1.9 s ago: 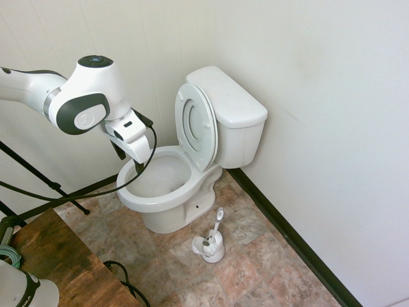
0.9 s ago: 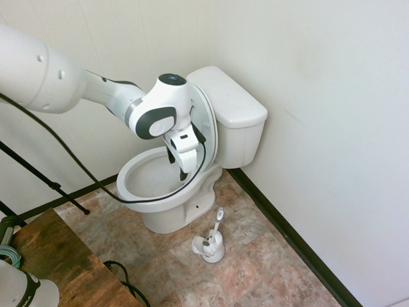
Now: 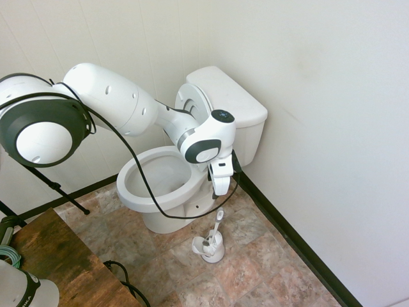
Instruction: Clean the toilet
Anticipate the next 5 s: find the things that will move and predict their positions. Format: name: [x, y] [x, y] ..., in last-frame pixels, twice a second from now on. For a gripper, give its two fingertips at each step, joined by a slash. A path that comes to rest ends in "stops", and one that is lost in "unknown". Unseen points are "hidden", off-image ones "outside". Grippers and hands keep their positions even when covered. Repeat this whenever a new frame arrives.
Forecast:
white toilet brush: [214, 232] [214, 232] [214, 232] [214, 232] [214, 232] [214, 232] [214, 232] [213, 232] [213, 231] [215, 229] [212, 215]
robot gripper: [210, 180]/[215, 198] [213, 192]/[215, 210] [215, 201]/[216, 217] [217, 205]/[218, 221] [217, 205]/[219, 222] [218, 206]/[219, 221] [217, 208]/[218, 220] [216, 211]/[218, 219] [216, 211]/[218, 217] [217, 208]/[219, 214] [210, 189]/[213, 196]

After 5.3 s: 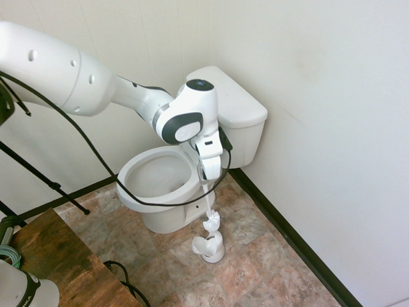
white toilet brush: [208, 201] [187, 179] [166, 156] [166, 155] [168, 158] [168, 162] [166, 168] [164, 173] [171, 169] [174, 157] [170, 157]
robot gripper: [203, 172]/[205, 179] [179, 149]/[182, 156] [156, 126]/[160, 132] [155, 128]/[159, 133] [159, 133]/[162, 138] [159, 139]/[162, 143] [156, 146]/[159, 150] [153, 152]/[157, 157] [160, 147]/[164, 152] [163, 136]/[167, 141] [158, 134]/[162, 139]

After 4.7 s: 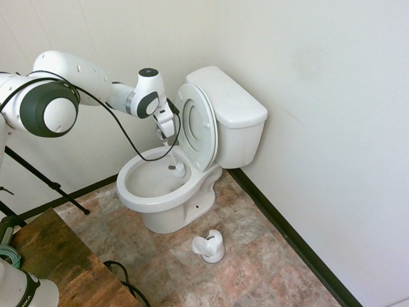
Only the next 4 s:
white toilet brush: [172, 154] [169, 158] [168, 153] [182, 167] [203, 188] [210, 207] [208, 221] [208, 226] [210, 230]
robot gripper: [160, 133]/[164, 138] [157, 135]/[161, 140] [153, 129]/[156, 135] [166, 141]/[170, 147] [193, 161]/[196, 167] [206, 183]/[208, 190] [207, 198]/[209, 204] [209, 202]/[211, 208] [216, 208]/[218, 213]

